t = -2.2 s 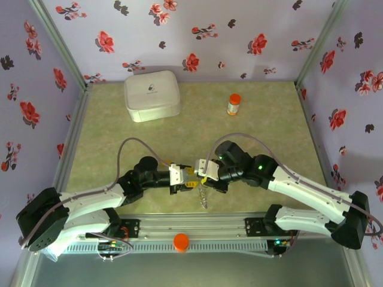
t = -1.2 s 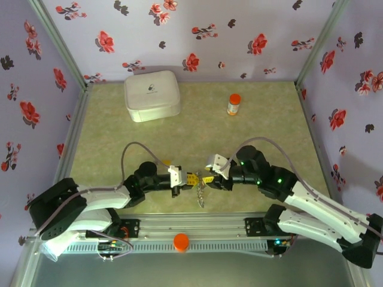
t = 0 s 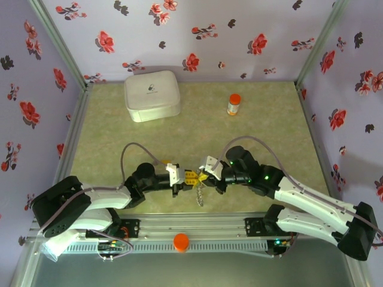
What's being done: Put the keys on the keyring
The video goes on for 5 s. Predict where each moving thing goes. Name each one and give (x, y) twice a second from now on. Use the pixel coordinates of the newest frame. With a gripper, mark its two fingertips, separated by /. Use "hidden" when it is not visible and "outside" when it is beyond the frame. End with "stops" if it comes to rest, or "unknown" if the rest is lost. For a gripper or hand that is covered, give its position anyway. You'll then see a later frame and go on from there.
robot's right gripper: (200, 178)/(200, 178) (202, 180)/(202, 180) (201, 182)/(201, 182) (204, 182)/(205, 176) (204, 182)/(206, 176) (206, 180)/(206, 180) (207, 182)/(208, 176) (206, 183)/(207, 179) (206, 181)/(206, 181) (204, 182)/(205, 180) (202, 179)/(203, 176)

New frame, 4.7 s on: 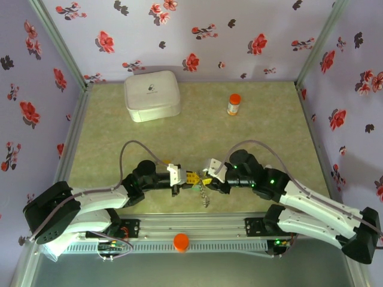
robot's right gripper: (204, 181)/(205, 175) (202, 178)/(202, 178) (203, 180)/(203, 180) (205, 182)/(206, 177) (204, 183)/(205, 178) (202, 181)/(202, 181) (202, 180)/(202, 180) (200, 182)/(200, 182) (203, 181)/(205, 173) (202, 184)/(203, 178) (202, 182)/(202, 182)

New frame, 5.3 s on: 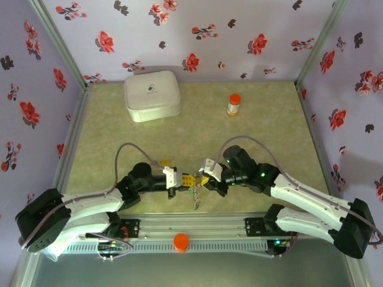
robot's right gripper: (202, 183)/(202, 183) (202, 183)/(203, 178) (200, 181)/(200, 180) (201, 179)/(201, 179) (200, 180)/(200, 180) (201, 180)/(202, 174) (200, 180)/(201, 174) (198, 177)/(199, 175) (200, 179)/(200, 179) (201, 181)/(201, 181) (204, 181)/(205, 175)

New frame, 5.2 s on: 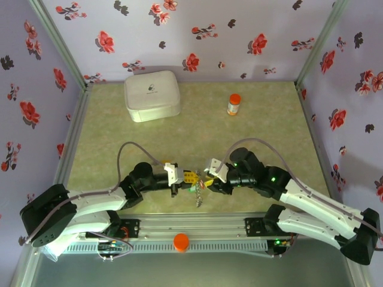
metal keyring disc: (198, 188) (196, 186) (197, 187) (197, 186) (197, 187) (198, 187) (199, 187) (202, 186) (199, 183) (187, 175) (173, 160)
key with green tag: (193, 189) (191, 189) (197, 191) (193, 189) (190, 188) (192, 187) (194, 186) (195, 186) (192, 185) (183, 178) (173, 166)
robot's left gripper: (199, 179)/(199, 179) (200, 178)/(200, 178) (200, 177)/(200, 177) (200, 177)/(200, 177) (200, 177)/(200, 177) (200, 177)/(200, 177) (200, 176)/(200, 176) (199, 173)/(200, 177) (183, 158)/(188, 169) (142, 143)/(155, 148) (132, 143)/(148, 145)
robot's right gripper: (206, 183)/(207, 178) (201, 181)/(202, 176) (203, 183)/(205, 175) (200, 183)/(203, 175) (200, 182)/(201, 177) (202, 180)/(202, 180) (203, 178)/(203, 178) (206, 176)/(206, 175) (204, 172)/(204, 171) (188, 166)/(188, 165) (176, 148)/(176, 147)

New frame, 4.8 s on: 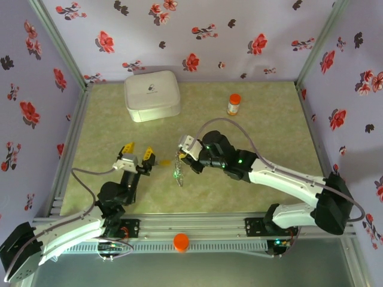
metal keyring disc: (178, 169) (164, 146) (178, 155) (189, 161) (193, 164) stops
key with green tag: (177, 173) (168, 154) (173, 148) (178, 145) (182, 147) stops
robot's left gripper: (135, 143)/(150, 146) (129, 142)/(146, 145) (131, 144)/(148, 146) (134, 144)/(150, 147) (135, 145)/(151, 148) (146, 141)/(162, 145) (159, 144)/(173, 146) stops
robot's right gripper: (181, 155)/(181, 155) (169, 132)/(170, 131) (194, 153)/(195, 152) (214, 167)/(214, 167) (221, 172)/(222, 167) (209, 157)/(215, 153) (208, 171)/(214, 171) (205, 176)/(210, 176) (204, 176)/(207, 176) stops

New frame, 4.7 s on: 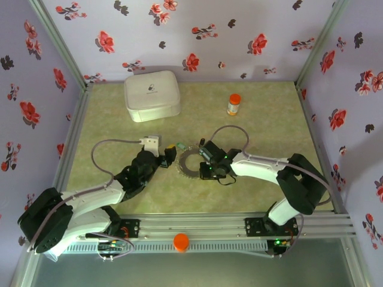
metal keyring disc: (194, 162) (194, 162) (195, 160) (197, 166) (197, 173) (197, 183) stops
key with green tag: (183, 146) (183, 146) (183, 146) (194, 160) (196, 173) (197, 187) (196, 186) stops
key with black tag: (202, 143) (202, 143) (202, 142) hidden hidden hidden (200, 185) (199, 185) hidden hidden hidden
robot's left gripper: (159, 143)/(173, 145) (158, 142)/(172, 144) (155, 139)/(170, 142) (162, 140)/(172, 145) (181, 153)/(184, 159) (192, 168)/(193, 173) (193, 170)/(194, 175) (194, 173)/(194, 173) (192, 170)/(192, 170) (193, 171)/(193, 171) (193, 174)/(193, 174)
robot's right gripper: (203, 174)/(207, 174) (204, 174)/(205, 174) (207, 167)/(207, 167) (202, 157)/(202, 157) (200, 163)/(200, 163) (198, 168)/(198, 168) (195, 171)/(195, 171) (194, 174)/(195, 169) (204, 177)/(206, 169) (198, 175)/(198, 169) (197, 175)/(197, 171)

